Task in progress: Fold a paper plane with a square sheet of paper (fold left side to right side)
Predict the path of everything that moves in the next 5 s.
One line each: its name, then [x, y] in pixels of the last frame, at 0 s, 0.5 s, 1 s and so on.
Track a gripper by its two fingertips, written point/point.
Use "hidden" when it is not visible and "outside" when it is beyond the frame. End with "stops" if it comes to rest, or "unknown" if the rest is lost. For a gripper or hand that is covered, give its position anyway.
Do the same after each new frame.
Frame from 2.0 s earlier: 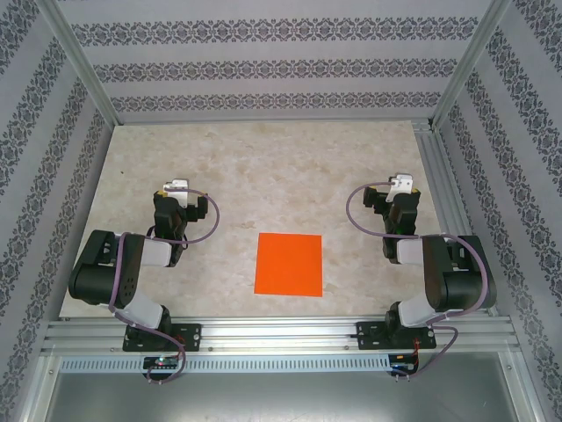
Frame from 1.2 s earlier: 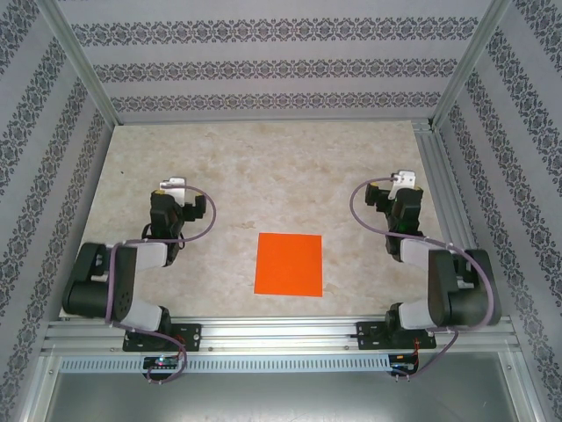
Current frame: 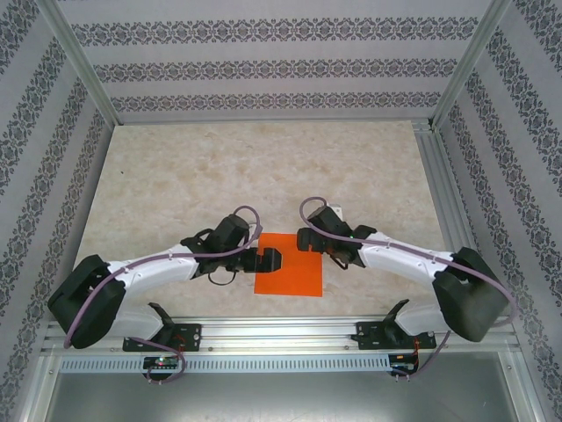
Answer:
orange paper sheet: [289, 264] [288, 263] [288, 263] [287, 263] [290, 258] [310, 232] [315, 212] [305, 203] [297, 202] [289, 235] [279, 255]
robot's left gripper: [255, 265]/[279, 263] [262, 275]/[286, 272] [260, 280]/[285, 278] [261, 280]/[285, 278] [260, 276]/[285, 274] [245, 230]/[263, 221] [261, 188]/[269, 188] [275, 180]/[276, 185] [274, 188]/[274, 188] [262, 233]/[263, 233] [255, 242]/[262, 241]
robot's right gripper: [304, 238]/[334, 240] [298, 240]/[328, 242] [289, 248]/[318, 249] [286, 251]/[312, 252] [292, 249]/[303, 250] [309, 221]/[313, 224] [317, 187]/[317, 185] [308, 187]/[307, 184] [312, 183]/[314, 180] [321, 207]/[337, 213] [316, 228]/[334, 235]

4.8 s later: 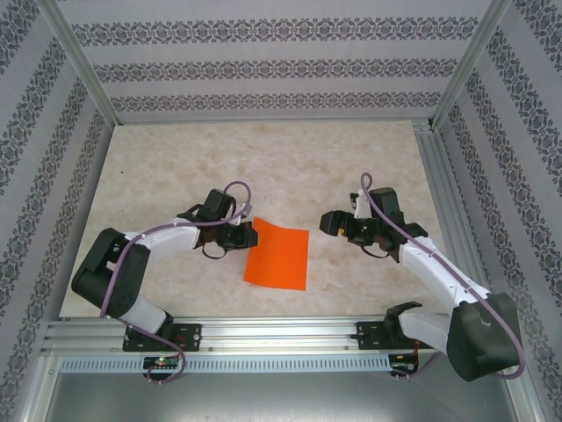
orange paper sheet: [278, 255] [281, 254] [287, 254] [295, 256] [299, 257] [302, 258] stops
robot's left gripper: [258, 243]/[259, 243] [257, 242]/[268, 238] [271, 236]/[281, 231] [279, 240]/[289, 236] [281, 239]/[292, 234] [289, 240]/[301, 235] [294, 241]/[305, 236] [293, 241]/[305, 236] [282, 247]/[297, 246] [283, 255]/[300, 256] [287, 257]/[304, 259]
robot's right gripper: [319, 225]/[337, 232] [311, 230]/[330, 238] [297, 219]/[311, 229] [293, 216]/[306, 228] [294, 215]/[306, 226] [301, 214]/[311, 226] [299, 221]/[306, 230] [302, 226]/[302, 227] [311, 230]/[311, 230] [314, 231]/[318, 234] [332, 223]/[340, 229]

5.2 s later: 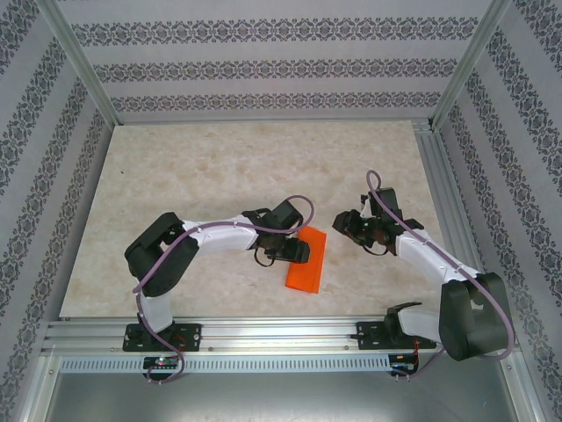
robot's right gripper: [334, 225]/[342, 231] [334, 227]/[342, 233] [334, 231]/[342, 236] [334, 232]/[342, 238] [333, 232]/[341, 238] [332, 233]/[339, 239] [329, 236]/[336, 241] [327, 237]/[334, 242] [324, 239]/[330, 244] [322, 243]/[325, 245] [318, 248]/[320, 250]

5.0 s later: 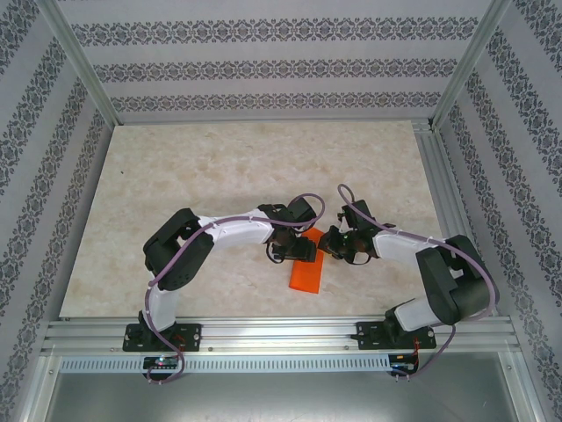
robot's left gripper: [291, 259]/[309, 260] [291, 259]/[309, 260] [291, 251]/[309, 252] [304, 253]/[315, 253] [295, 261]/[305, 262] [293, 262]/[303, 263] [294, 262]/[302, 263] [294, 262]/[302, 263] [294, 263]/[303, 264] [292, 269]/[300, 270] [293, 284]/[301, 286]
robot's right gripper: [318, 248]/[320, 250] [319, 249]/[321, 250] [318, 249]/[320, 250] [318, 249]/[320, 250] [318, 249]/[320, 250] [316, 247]/[319, 248] [311, 232]/[313, 234] [302, 235]/[304, 237] stops

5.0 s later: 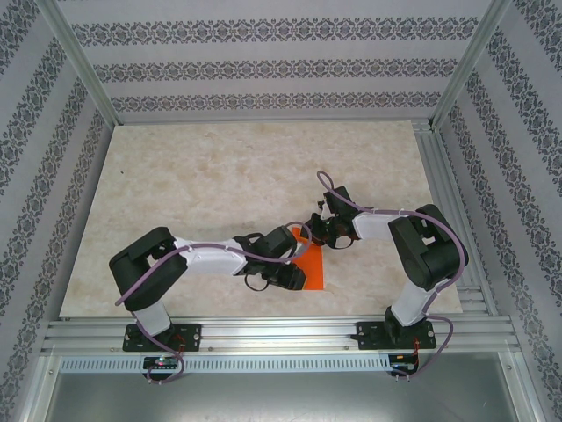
robot's left gripper: [293, 284]/[301, 286] [290, 289]/[299, 291] [302, 262]/[311, 263] [301, 269]/[309, 269] [299, 272]/[307, 272] [300, 270]/[307, 270] [300, 270]/[308, 270] [305, 264]/[314, 264] [304, 260]/[312, 260] [299, 254]/[307, 254] [293, 235]/[302, 234]
robot's right gripper: [301, 237]/[302, 238] [301, 237]/[302, 238] [300, 237]/[302, 238] [300, 235]/[303, 237] [323, 209]/[325, 211] [322, 271]/[323, 271] [315, 279]/[316, 280] [319, 282]/[320, 282] stops

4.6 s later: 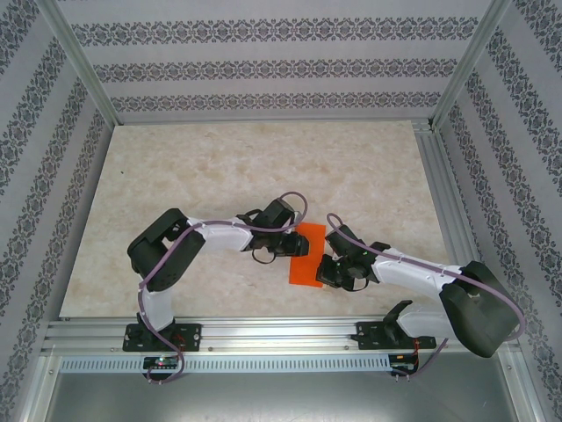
robot's left gripper: [298, 252]/[306, 251] [289, 230]/[298, 229] [286, 229]/[294, 229] [301, 244]/[308, 243] [301, 234]/[309, 234] [302, 225]/[310, 224] [293, 207]/[301, 206] [290, 214]/[298, 214] [287, 239]/[297, 239] [288, 258]/[298, 258] [287, 263]/[298, 263]
robot's right gripper: [319, 280]/[320, 281] [320, 279]/[321, 279] [320, 279]/[322, 279] [321, 279]/[322, 279] [321, 279]/[322, 279] [321, 278]/[322, 278] [321, 278]/[322, 278] [321, 278]/[322, 278] [327, 248]/[336, 254] [325, 251]/[333, 257] [324, 253]/[331, 258]

